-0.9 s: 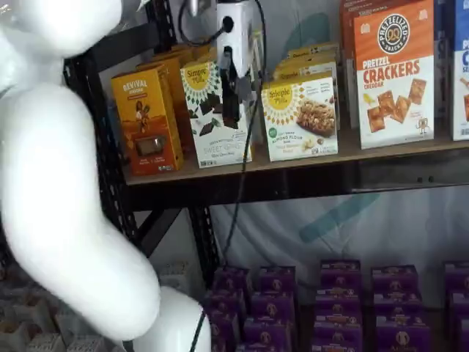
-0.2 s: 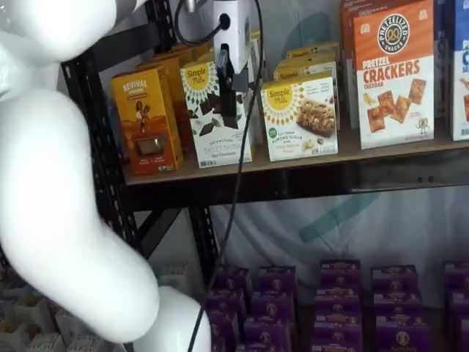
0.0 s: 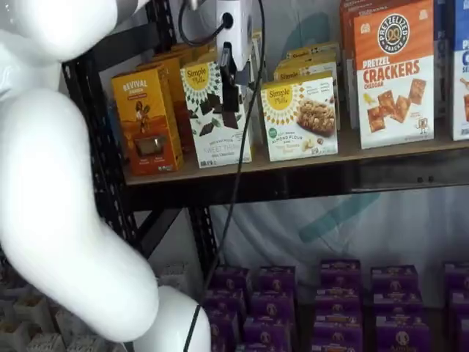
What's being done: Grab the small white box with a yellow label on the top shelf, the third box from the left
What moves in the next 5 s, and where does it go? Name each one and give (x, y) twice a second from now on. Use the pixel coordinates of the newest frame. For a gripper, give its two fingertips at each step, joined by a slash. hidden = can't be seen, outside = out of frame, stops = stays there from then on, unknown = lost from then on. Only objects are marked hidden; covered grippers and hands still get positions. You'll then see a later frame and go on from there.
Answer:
gripper: (231, 110)/(242, 86) (240, 103)/(251, 79) (248, 101)/(257, 79) (257, 96)/(265, 75) (270, 99)/(277, 81) (274, 106)/(280, 89) (274, 110)/(281, 95) (273, 112)/(279, 100) (273, 113)/(278, 102) stops

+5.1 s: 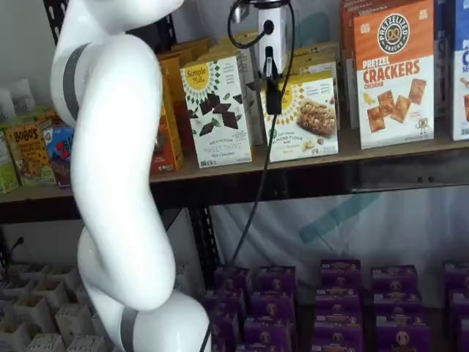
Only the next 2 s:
white and yellow almond flour bar box: (300, 117) (298, 117) (292, 119) (281, 127) (270, 135)
gripper: (275, 110)/(278, 104) (273, 110)/(275, 104) (267, 110)/(270, 104) (257, 113)/(261, 108) (243, 124)/(247, 119)

